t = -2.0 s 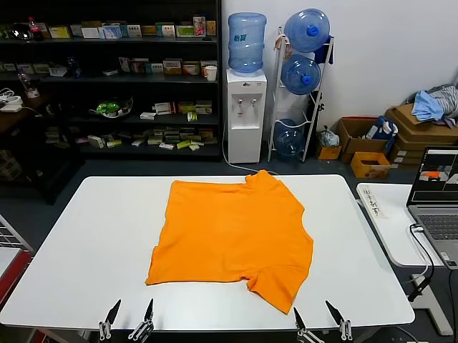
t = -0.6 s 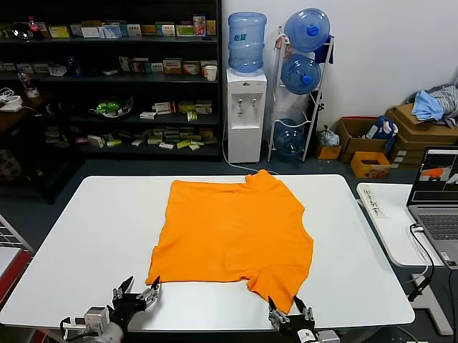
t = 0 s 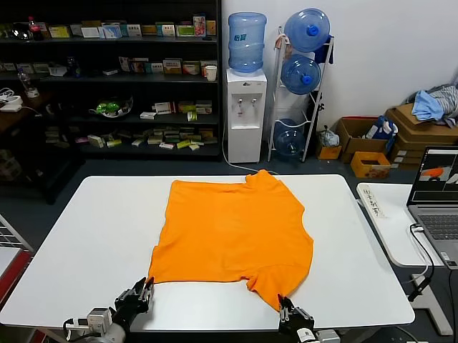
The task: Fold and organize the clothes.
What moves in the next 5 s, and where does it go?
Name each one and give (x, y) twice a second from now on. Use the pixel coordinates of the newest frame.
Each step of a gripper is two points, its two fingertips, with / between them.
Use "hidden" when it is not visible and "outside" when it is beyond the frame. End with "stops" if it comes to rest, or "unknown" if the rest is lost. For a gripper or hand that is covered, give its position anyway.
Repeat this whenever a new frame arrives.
orange T-shirt: (235, 234) (234, 238) (234, 244) (236, 243) (234, 230) stops
robot's left gripper: (151, 275)/(158, 275) (148, 277)/(149, 277) (148, 282)/(149, 282) (151, 248)/(153, 247) (157, 225)/(158, 225) (162, 221)/(164, 220) (151, 226)/(168, 225) (148, 253)/(173, 252) (150, 255)/(174, 255) (150, 252)/(173, 252) (160, 254)/(170, 254)
robot's right gripper: (283, 297)/(281, 297) (294, 301)/(291, 301) (303, 310)/(301, 310) (299, 267)/(297, 267) (293, 236)/(291, 236) (288, 225)/(283, 224) (308, 226)/(287, 227) (324, 260)/(297, 262) (325, 266)/(299, 267) (318, 263)/(296, 264) (311, 262)/(304, 262)

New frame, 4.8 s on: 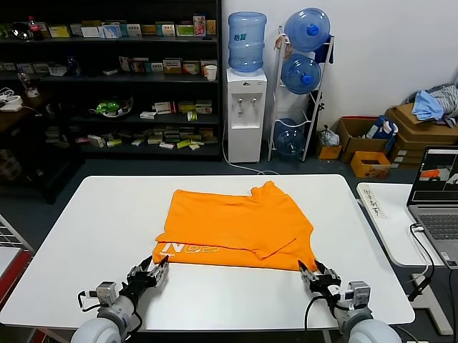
orange T-shirt: (234, 229) (234, 229) (232, 237) (232, 253) (233, 260) stops
robot's left gripper: (157, 255)/(172, 254) (163, 253)/(165, 253) (156, 260)/(158, 259) (153, 287)/(155, 287) (150, 291)/(156, 291) (142, 243)/(164, 241) (147, 214)/(169, 211) (150, 213)/(172, 209) (157, 217)/(178, 215) (163, 217)/(177, 215) (170, 218)/(172, 218)
robot's right gripper: (313, 263)/(301, 263) (312, 263)/(309, 263) (317, 276)/(315, 276) (323, 300)/(320, 300) (328, 291)/(319, 291) (324, 229)/(300, 229) (298, 199)/(274, 197) (283, 200)/(260, 198) (282, 203)/(260, 202) (276, 208)/(261, 207) (270, 207)/(268, 207)

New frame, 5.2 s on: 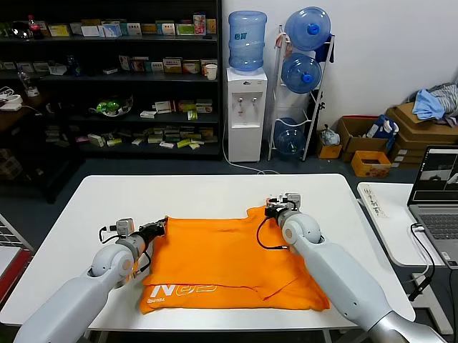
orange T-shirt: (233, 262) (231, 257) (230, 263) (231, 271) (232, 275) (233, 277) (233, 277) (234, 277) (235, 276) (213, 271) (186, 264)
robot's left gripper: (170, 217)/(172, 217) (167, 208)/(168, 208) (163, 219)/(164, 220) (162, 232)/(164, 232) (164, 245)/(168, 246) (149, 253)/(168, 255) (145, 270)/(170, 270) (154, 275)/(172, 274) (163, 275)/(166, 275) (149, 251)/(151, 251) (119, 226)/(122, 226)
robot's right gripper: (271, 204)/(269, 204) (276, 202)/(275, 202) (288, 227)/(286, 227) (296, 245)/(294, 245) (304, 253)/(297, 253) (321, 251)/(296, 251) (330, 253)/(301, 252) (333, 252)/(304, 251) (334, 251)/(305, 250) (333, 243)/(305, 241) (354, 221)/(326, 219)

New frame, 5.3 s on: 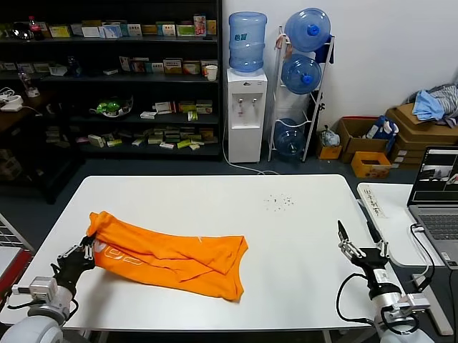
orange T-shirt: (170, 260) (158, 262) (173, 262) (184, 263) (188, 264) stops
robot's left gripper: (97, 229)/(100, 229) (85, 239)/(88, 239) (131, 238)/(133, 238) (180, 243)/(182, 243) (201, 245)/(203, 245) (201, 247)/(213, 246) (173, 248)/(197, 248) (140, 249)/(165, 250) (142, 251)/(166, 252) (146, 255)/(170, 256) (150, 255)/(169, 255)
robot's right gripper: (371, 226)/(342, 224) (371, 228)/(342, 227) (362, 230)/(333, 229) (359, 232)/(329, 231) (356, 232)/(328, 231) (353, 232)/(325, 231) (348, 230)/(320, 230) stops

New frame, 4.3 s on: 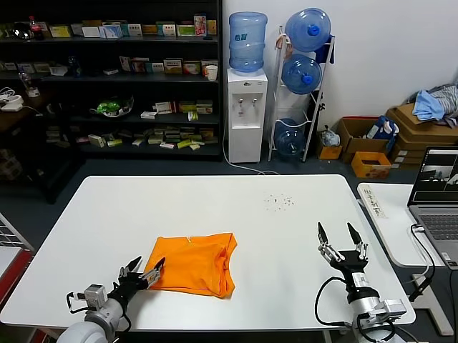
orange T-shirt: (189, 265) (189, 265) (189, 265) (188, 264) (170, 257) (112, 241) (83, 238) (114, 241) (176, 258) (204, 260) (216, 264)
robot's left gripper: (146, 255)/(170, 256) (147, 254)/(170, 255) (155, 255)/(167, 255) (161, 252)/(163, 252) (148, 235)/(150, 235) (93, 215)/(96, 215) (62, 209)/(65, 209) (118, 220)/(120, 220) (215, 243)/(217, 243) (242, 242)/(244, 242) (212, 221)/(227, 221)
robot's right gripper: (350, 226)/(321, 226) (350, 227)/(321, 226) (351, 227)/(322, 226) (352, 227)/(323, 226) (352, 226)/(324, 225) (354, 225)/(325, 223) (353, 224)/(324, 223) (350, 223)/(321, 222) (346, 224)/(319, 222) (349, 225)/(321, 222) (334, 215)/(306, 216)

